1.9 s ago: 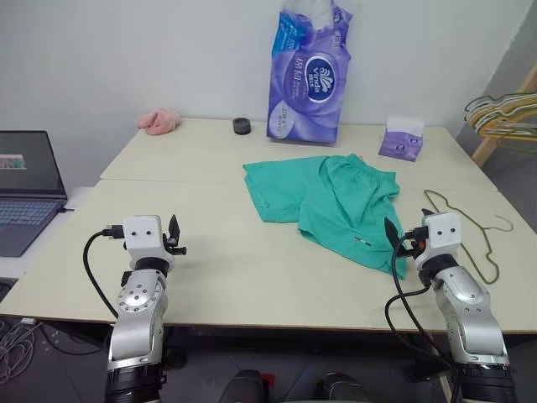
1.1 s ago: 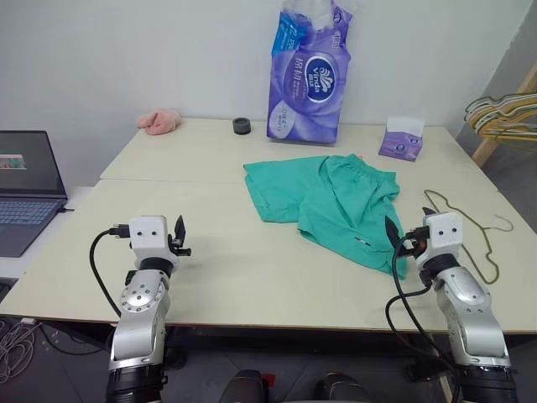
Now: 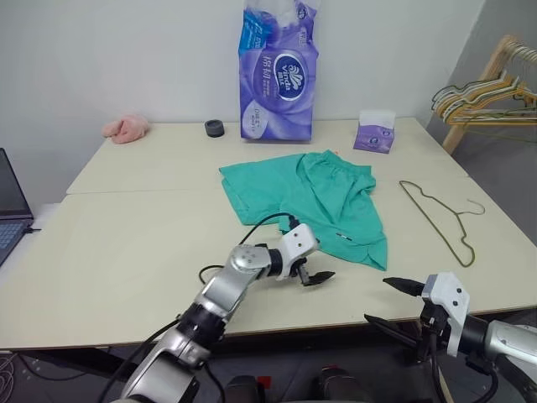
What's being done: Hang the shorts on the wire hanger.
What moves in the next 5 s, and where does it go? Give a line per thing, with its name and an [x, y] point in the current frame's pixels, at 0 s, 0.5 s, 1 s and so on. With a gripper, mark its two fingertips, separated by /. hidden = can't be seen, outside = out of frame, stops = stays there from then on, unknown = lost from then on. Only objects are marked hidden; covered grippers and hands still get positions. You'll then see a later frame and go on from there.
green shorts: [313, 200] [306, 200] [299, 199] [288, 201] [280, 206] [272, 211] [268, 218] [274, 236] [274, 268] [279, 270] [282, 270]
olive green wire hanger: [444, 219] [438, 217] [433, 215] [428, 212] [431, 213] [433, 213] [434, 213] [434, 213] [435, 213] [442, 217] [445, 218]
left gripper: [336, 273]/[320, 243] [327, 266]/[316, 245] [319, 258]/[313, 247] [293, 252]/[290, 249] [269, 255]/[267, 251] [244, 258]/[243, 254] [228, 267]/[227, 263] [219, 296]/[217, 291] [209, 341]/[207, 335] [214, 344]/[216, 329] [241, 304]/[238, 279]
right gripper: [364, 315]/[383, 280] [368, 302]/[388, 268] [371, 290]/[393, 256] [375, 277]/[396, 243] [358, 254]/[371, 232] [341, 232]/[345, 222] [338, 229]/[336, 226] [352, 261]/[350, 258] [354, 299]/[352, 296] [357, 329]/[348, 303] [352, 297]/[350, 251]

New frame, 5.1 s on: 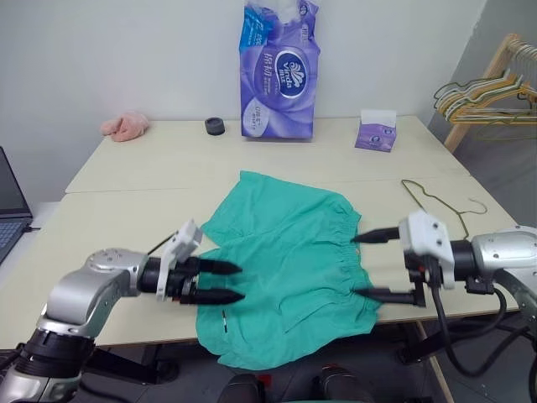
olive green wire hanger: [446, 218] [441, 216] [435, 213] [429, 212] [416, 213] [407, 192] [332, 193] [309, 195] [308, 199] [307, 202] [312, 213]
left gripper: [246, 296]/[243, 269] [282, 273]/[275, 246] [317, 261]/[306, 233] [338, 254]/[325, 226] [335, 247]/[321, 218] [307, 208]/[287, 183] [268, 200]/[253, 182] [264, 247]/[256, 226] [266, 249]/[260, 234] [267, 250]/[264, 241] [268, 249]/[266, 245]
right gripper: [352, 290]/[350, 240] [383, 260]/[400, 231] [421, 247]/[449, 233] [444, 239]/[471, 236] [444, 239]/[450, 238] [445, 219]/[449, 216] [387, 198]/[388, 193] [367, 189]/[369, 182] [361, 206]/[365, 189] [355, 222]/[362, 196] [359, 237]/[369, 206]

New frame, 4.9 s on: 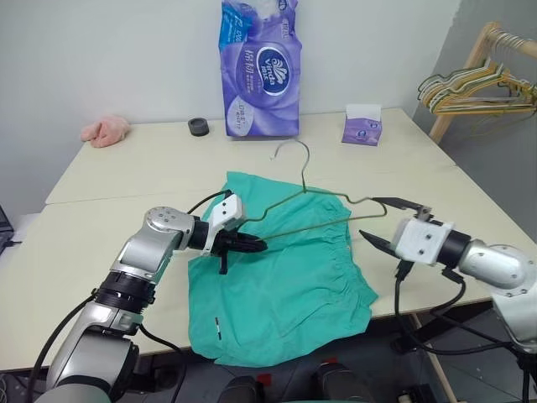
olive green wire hanger: [310, 207] [321, 235] [322, 246] [320, 252] [337, 246] [404, 244] [413, 250] [396, 250] [382, 249] [371, 222] [361, 194]
left gripper: [268, 248]/[266, 243] [270, 256]/[268, 251] [272, 261]/[270, 256] [274, 264]/[273, 259] [270, 239]/[265, 223] [260, 235]/[254, 220] [268, 247]/[265, 230] [268, 249]/[265, 233] [261, 235]/[256, 221] [262, 213]/[252, 194] [264, 190]/[248, 168]
right gripper: [358, 230]/[369, 198] [361, 267]/[366, 235] [361, 276]/[365, 256] [361, 278]/[363, 273] [379, 278]/[381, 273] [424, 299]/[428, 295] [427, 310]/[431, 307] [415, 306]/[418, 302] [399, 302]/[401, 299] [385, 273]/[387, 270] [372, 243]/[374, 240]

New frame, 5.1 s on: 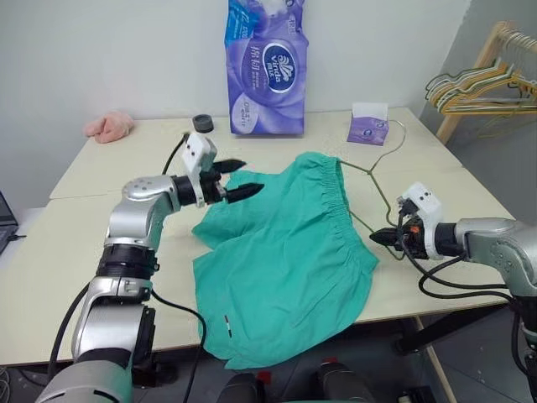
green shorts: [282, 262] [275, 269] [269, 277] [269, 277] [269, 277] [268, 277] [264, 278] [274, 275] [290, 270] [295, 271] [297, 270]
olive green wire hanger: [359, 189] [332, 213] [312, 234] [307, 238] [303, 235] [305, 217] [298, 199] [297, 205] [294, 217] [291, 226] [289, 233]
left gripper: [264, 186]/[247, 163] [270, 210]/[261, 180] [269, 251]/[272, 215] [267, 244]/[264, 229] [270, 248]/[268, 245] [271, 237]/[269, 234] [264, 225]/[263, 222] [262, 229]/[260, 226] [257, 238]/[255, 235] [255, 243]/[253, 240] [254, 247]/[253, 243]
right gripper: [369, 238]/[371, 234] [359, 248]/[360, 244] [352, 256]/[353, 252] [350, 255]/[351, 248] [365, 251]/[366, 234] [408, 237]/[421, 208] [348, 270]/[362, 258] [356, 262]/[361, 259] [373, 248]/[377, 245] [378, 246]/[381, 242] [375, 243]/[378, 238]

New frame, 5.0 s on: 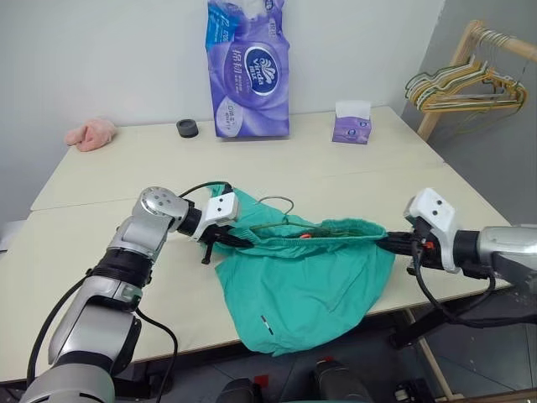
olive green wire hanger: [289, 233] [291, 235] [302, 244] [302, 245] [301, 245] [296, 242] [291, 240] [297, 244] [303, 248] stops
left gripper: [254, 247]/[253, 243] [259, 252]/[258, 249] [268, 255]/[267, 253] [268, 256]/[267, 254] [268, 257]/[266, 254] [266, 257]/[264, 254] [266, 257]/[264, 255] [269, 258]/[267, 256] [272, 259]/[270, 257] stops
right gripper: [375, 243]/[378, 238] [359, 234]/[362, 228] [354, 257]/[362, 219] [377, 268]/[388, 240] [366, 263]/[374, 247] [362, 250]/[366, 240] [348, 247]/[351, 236] [355, 263]/[361, 239] [362, 279]/[372, 242] [363, 274]/[372, 246] [354, 267]/[358, 261]

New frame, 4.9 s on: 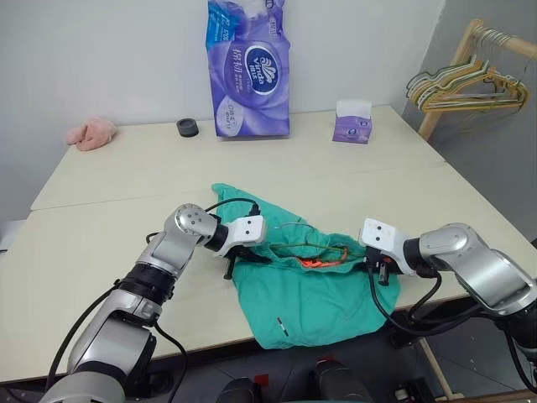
green shorts: [305, 275] [305, 275] [308, 275] [310, 275] [312, 275] [312, 275] [310, 273] [316, 269] [355, 267] [450, 253] [491, 245]
olive green wire hanger: [305, 250] [306, 238] [314, 237] [316, 238] [321, 235] [321, 234] [323, 233] [341, 221] [415, 213] [533, 206] hidden
left gripper: [273, 262]/[271, 259] [279, 256]/[276, 250] [250, 244]/[248, 227] [257, 252]/[249, 234] [254, 238]/[253, 233] [256, 231]/[255, 226] [258, 223]/[259, 211] [244, 206]/[237, 194] [303, 218]/[297, 203] [395, 224]/[388, 204] [455, 194]/[446, 168]
right gripper: [353, 268]/[357, 261] [355, 265]/[359, 260] [367, 267]/[370, 263] [369, 269]/[373, 264] [370, 272]/[373, 269] [369, 269]/[373, 266] [367, 267]/[371, 264] [375, 268]/[378, 265] [423, 271]/[427, 267] [513, 263]/[516, 259] outside

